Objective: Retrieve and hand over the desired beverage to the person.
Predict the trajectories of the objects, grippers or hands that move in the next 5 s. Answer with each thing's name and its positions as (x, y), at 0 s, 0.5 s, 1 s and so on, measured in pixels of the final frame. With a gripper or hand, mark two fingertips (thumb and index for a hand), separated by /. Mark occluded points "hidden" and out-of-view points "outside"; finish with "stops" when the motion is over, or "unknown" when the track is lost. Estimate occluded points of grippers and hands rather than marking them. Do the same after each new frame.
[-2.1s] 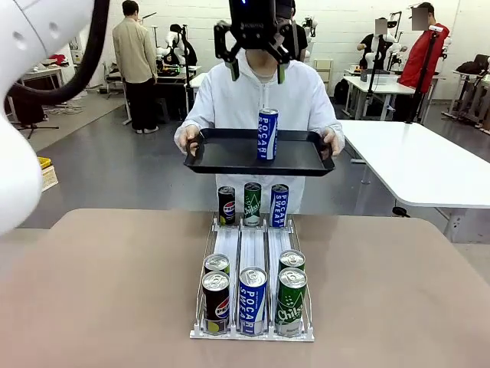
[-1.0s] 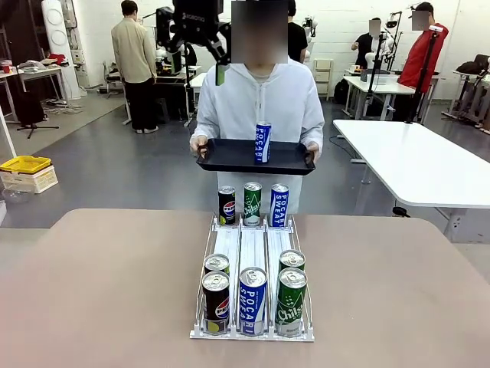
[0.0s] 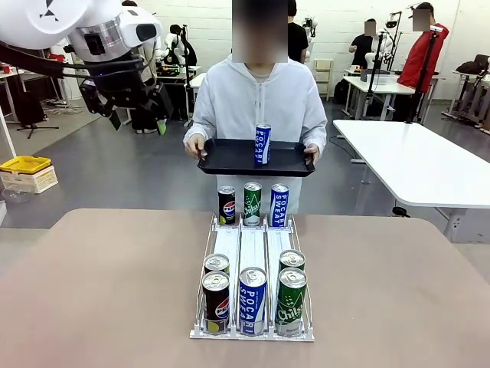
black Pepsi can: (227, 205) (227, 205) (227, 205) (227, 205) (226, 196) (224, 160) (224, 136) (226, 136) (227, 164) (227, 185) (227, 197)
hand on the left: (201, 148)/(203, 156) (213, 159)/(222, 164) (223, 172)/(237, 175) (221, 189)/(237, 191) (220, 179)/(237, 182) (218, 140)/(236, 144) (217, 114)/(236, 119) (219, 114)/(236, 119) (221, 145)/(238, 151) (213, 160)/(227, 167) (198, 159)/(207, 168)
robot's left gripper: (162, 132)/(121, 128) (167, 129)/(126, 126) (167, 135)/(128, 131) (68, 140)/(59, 136) (6, 118)/(8, 118) (22, 103)/(18, 105) stops

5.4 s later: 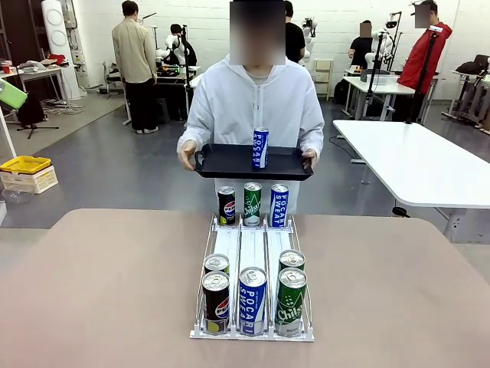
hand on the left: (186, 159)/(192, 169) (191, 155)/(195, 164) (195, 152)/(198, 160) (198, 148)/(200, 157) (201, 145)/(203, 154) (202, 144)/(204, 153) outside outside outside outside outside
robot's left gripper: (23, 104)/(18, 106) (58, 123)/(50, 121) (179, 183)/(138, 178) (217, 211)/(170, 209) (218, 211)/(172, 208) (219, 212)/(173, 209) (230, 250)/(182, 247) (233, 278)/(185, 277) (234, 281)/(187, 279) stops

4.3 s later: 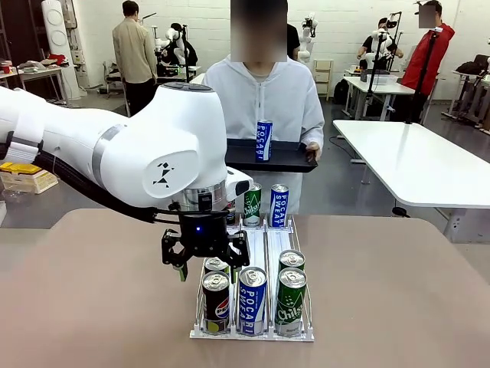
black Pepsi can: (216, 303) (216, 303) (216, 303) (216, 303) (216, 303) (216, 303) (215, 303) (215, 303) (213, 302) (212, 281) (210, 227)
black Pepsi can: (217, 284) (217, 284) (217, 284) (217, 284) (217, 284) (217, 284) (217, 284) (217, 284) (217, 284) (216, 295) (215, 302)
robot's left gripper: (234, 280)/(189, 278) (234, 279)/(190, 278) (235, 284)/(192, 283) (235, 283)/(191, 282) (233, 279)/(190, 278) (232, 281)/(189, 280) (232, 286)/(189, 284) (219, 290)/(208, 289) (219, 290)/(208, 289) (227, 280)/(201, 278) (227, 210)/(195, 208)

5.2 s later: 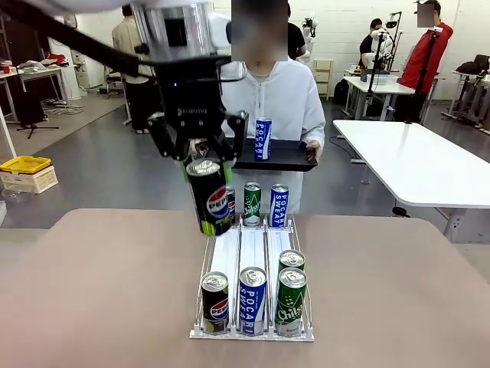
black serving tray: (258, 155) (258, 154) (258, 155) (252, 170) (250, 192) (249, 194) (250, 195) (254, 195) stops
blue Pocari Sweat can: (263, 139) (264, 137) (265, 137) (261, 149) (259, 171) (259, 172) (260, 174) (264, 175) stops
black Pepsi can: (210, 197) (210, 192) (211, 188) (211, 189) (211, 189) (211, 190) (211, 185) (213, 165) (220, 166) (221, 175) (220, 182)
hand on the left: (200, 143)/(202, 152) (199, 142)/(200, 151) (194, 143)/(196, 153) (179, 155)/(183, 167) (168, 174)/(174, 190) (167, 176)/(173, 192) (168, 177)/(174, 194) (172, 176)/(178, 192) (173, 176)/(179, 192) stops
hand on the right: (308, 146)/(311, 156) (312, 143)/(314, 155) (316, 143)/(317, 156) (321, 154)/(321, 172) (327, 175)/(325, 194) (328, 177)/(325, 195) (330, 178)/(326, 197) (336, 178)/(331, 198) stops
robot's left gripper: (227, 182)/(195, 180) (228, 175)/(201, 171) (227, 176)/(202, 171) (228, 176)/(202, 171) (228, 176)/(202, 171) (228, 176)/(202, 171) (228, 176)/(203, 171) (227, 151)/(204, 145) (233, 157)/(213, 152) (234, 166)/(214, 161) (237, 171)/(209, 164)

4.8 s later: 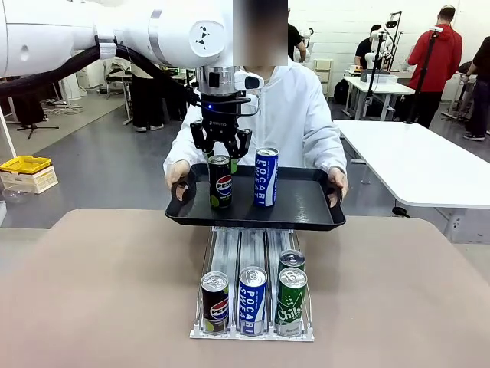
black serving tray: (256, 197) (256, 198) (255, 195) (256, 185) (256, 167) (263, 154) (286, 150) (322, 144) (354, 140) (381, 139) (409, 151)
blue Pocari Sweat can: (266, 177) (266, 178) (266, 175) (266, 166) (265, 148) (272, 136) (295, 133) (333, 128) (363, 126) (384, 127) (406, 137)
black Pepsi can: (220, 182) (220, 182) (220, 180) (222, 171) (225, 153) (236, 140) (266, 138) (315, 135) (358, 133) (392, 134) (423, 146)
hand on the left: (175, 179)/(180, 194) (175, 179)/(181, 195) (175, 176)/(181, 191) (177, 167)/(183, 183) outside (199, 139)/(198, 150) (222, 140)/(224, 154) (277, 141)/(282, 155) (335, 143)/(337, 154) (384, 146)/(384, 153) (429, 161)/(428, 167)
hand on the right: (337, 180)/(332, 201) (337, 181)/(332, 202) (336, 179)/(331, 198) (335, 171)/(330, 189) (330, 154)/(325, 170) (323, 140)/(326, 155) (330, 134)/(339, 147) (350, 128)/(361, 138) (364, 123)/(370, 130) (372, 121)/(367, 127) (382, 133)/(385, 139)
robot's left gripper: (233, 172)/(214, 167) (237, 169)/(210, 163) (240, 168)/(208, 160) (240, 152)/(205, 145) (204, 167)/(166, 154) (184, 182)/(150, 172) (185, 183)/(152, 173) (185, 183)/(152, 173) (167, 161)/(142, 153) (75, 138)/(70, 133) (14, 102)/(17, 108)

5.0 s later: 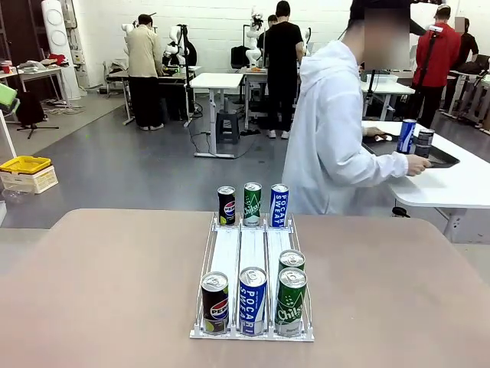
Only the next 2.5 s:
black serving tray: (409, 151) (422, 163) (426, 167) stops
blue Pocari Sweat can: (406, 137) (418, 151) (423, 155) stops
black Pepsi can: (423, 146) (436, 160) (440, 164) stops
hand on the left: (429, 161)/(428, 167) (443, 178)/(445, 185) stops
hand on the right: (382, 133)/(385, 139) (395, 144)/(398, 149) (400, 147)/(398, 153) stops

